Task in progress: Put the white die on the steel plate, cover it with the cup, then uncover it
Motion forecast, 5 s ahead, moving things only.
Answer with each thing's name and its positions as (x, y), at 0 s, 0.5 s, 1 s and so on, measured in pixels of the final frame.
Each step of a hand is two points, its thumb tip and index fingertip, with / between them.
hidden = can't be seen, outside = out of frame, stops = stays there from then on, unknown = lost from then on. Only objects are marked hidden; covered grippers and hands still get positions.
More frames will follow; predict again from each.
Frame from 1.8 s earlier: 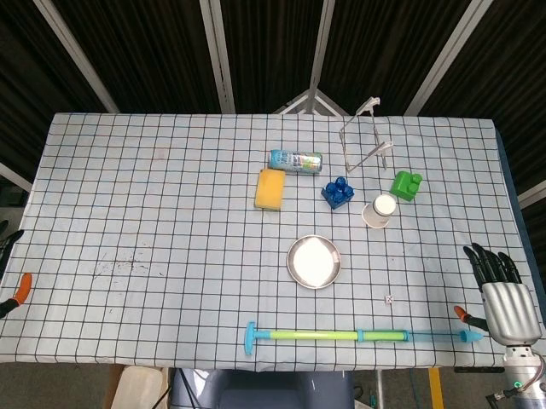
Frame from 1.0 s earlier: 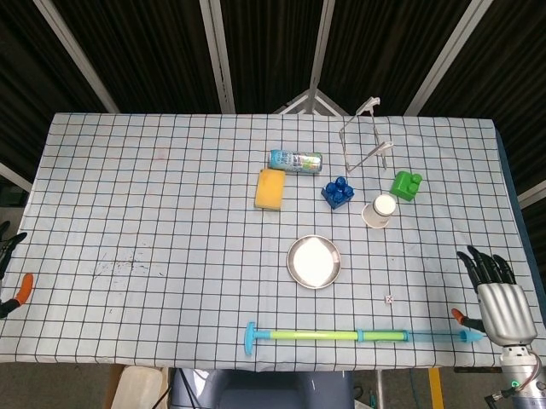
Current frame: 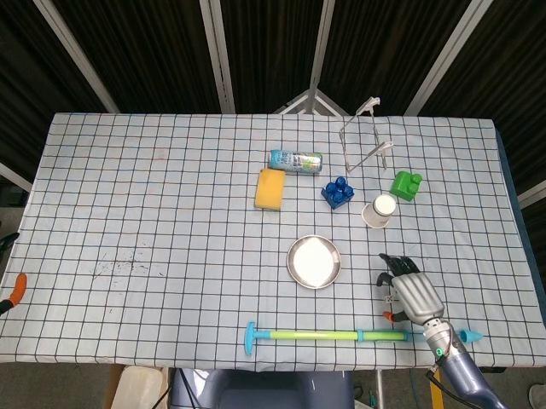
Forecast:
white die: (389, 299) (389, 299) (389, 299) (389, 299) (389, 299) (389, 298) (388, 296) (351, 285) (316, 274) (307, 266) (311, 262)
left robot hand: (22, 274)/(19, 233) (26, 274)/(23, 234) (29, 274)/(27, 234) (31, 274)/(30, 235) (33, 274)/(32, 235) (34, 274)/(33, 235) (35, 274)/(34, 235) (34, 274)/(33, 234) stops
right robot hand: (385, 314)/(379, 285) (386, 310)/(383, 287) (387, 306)/(385, 288) (388, 305)/(385, 290) (387, 306)/(385, 292) (386, 304)/(386, 294) (387, 301)/(387, 293) (350, 291)/(349, 282) (316, 279)/(312, 269) (307, 271)/(303, 262) (311, 267)/(308, 258)

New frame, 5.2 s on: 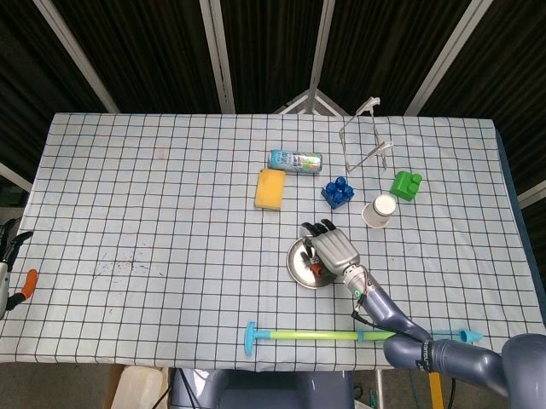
white paper cup: (379, 211) (379, 211) (379, 211) (379, 211) (379, 212) (383, 216) (384, 216) (367, 220) (329, 241) (316, 247) (316, 255)
left robot hand: (33, 270)/(32, 232) (32, 270)/(32, 232) (32, 270)/(31, 232) (30, 272)/(29, 233) (23, 270)/(21, 232) (27, 270)/(26, 232) (29, 270)/(28, 234) (28, 271)/(28, 235) (27, 270)/(26, 235) (26, 270)/(26, 235) (29, 271)/(30, 236)
right robot hand: (313, 265)/(311, 256) (317, 275)/(301, 240) (329, 258)/(311, 211) (367, 240)/(357, 194) (380, 229)/(372, 189) (384, 222)/(380, 193) (385, 222)/(381, 195) (370, 228)/(365, 205) (335, 248)/(326, 225) (323, 257)/(312, 234) (323, 266)/(312, 243)

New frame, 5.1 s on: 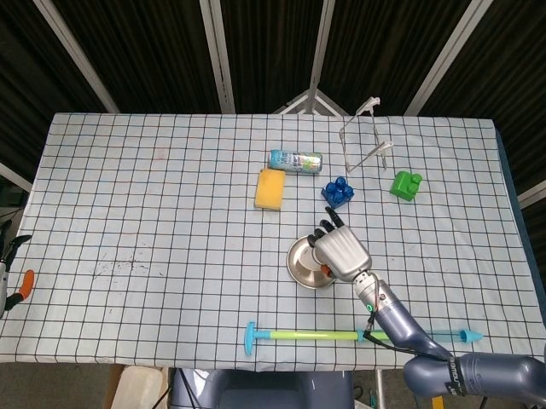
round steel plate: (313, 262) (313, 262) (313, 262) (313, 261) (320, 258) (321, 260) (320, 261) (319, 262) (321, 262) (325, 267) (323, 273)
white paper cup: (316, 256) (319, 258) (317, 259) (314, 253) (324, 256) (323, 263) (316, 264) (313, 259) (320, 257) (326, 263) (322, 271)
right robot hand: (323, 268)/(312, 245) (327, 268)/(316, 245) (321, 268)/(310, 247) (316, 262)/(306, 243) (326, 265)/(317, 245) (324, 273)/(315, 253) (317, 273)/(307, 254) (312, 268)/(303, 249) (320, 266)/(312, 247) (325, 273)/(317, 254) (319, 282)/(310, 264)

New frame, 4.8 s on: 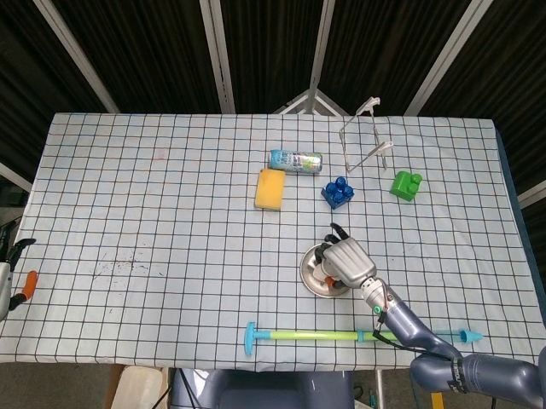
round steel plate: (327, 271) (317, 275) (313, 275) (320, 269) (322, 268) stops
white paper cup: (328, 269) (313, 273) (317, 265) (328, 265) (326, 266) (329, 265) (330, 266) (332, 264) (328, 255) (365, 222) (378, 220)
left robot hand: (33, 272)/(35, 240) (33, 273)/(35, 241) (35, 273)/(36, 241) (36, 273)/(39, 242) (37, 273)/(40, 242) (37, 273)/(41, 244) (38, 273)/(42, 245) (40, 274)/(45, 248) (40, 274)/(45, 248) (35, 274)/(39, 248) (39, 274)/(44, 251)
right robot hand: (327, 279)/(318, 261) (306, 286)/(298, 268) (308, 276)/(305, 263) (317, 275)/(315, 265) (314, 275)/(311, 267) (326, 277)/(310, 245) (333, 279)/(315, 247) (335, 276)/(326, 253) (331, 267)/(323, 244) (366, 233)/(362, 210) (379, 229)/(373, 202)

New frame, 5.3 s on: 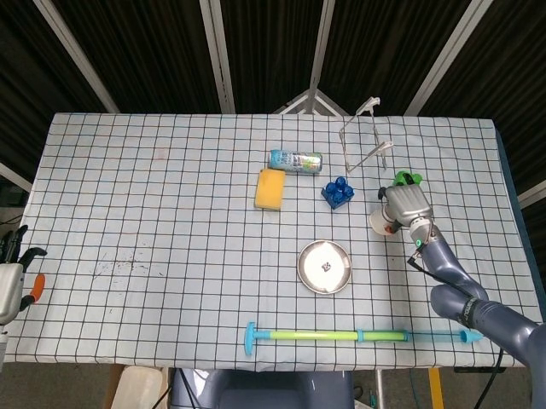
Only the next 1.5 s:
left robot hand: (41, 274)/(46, 253) (44, 276)/(46, 244) (39, 278)/(35, 238) (27, 278)/(20, 236)
right robot hand: (386, 228)/(381, 198) (385, 240)/(375, 186) (399, 276)/(392, 218) (419, 301)/(417, 241)

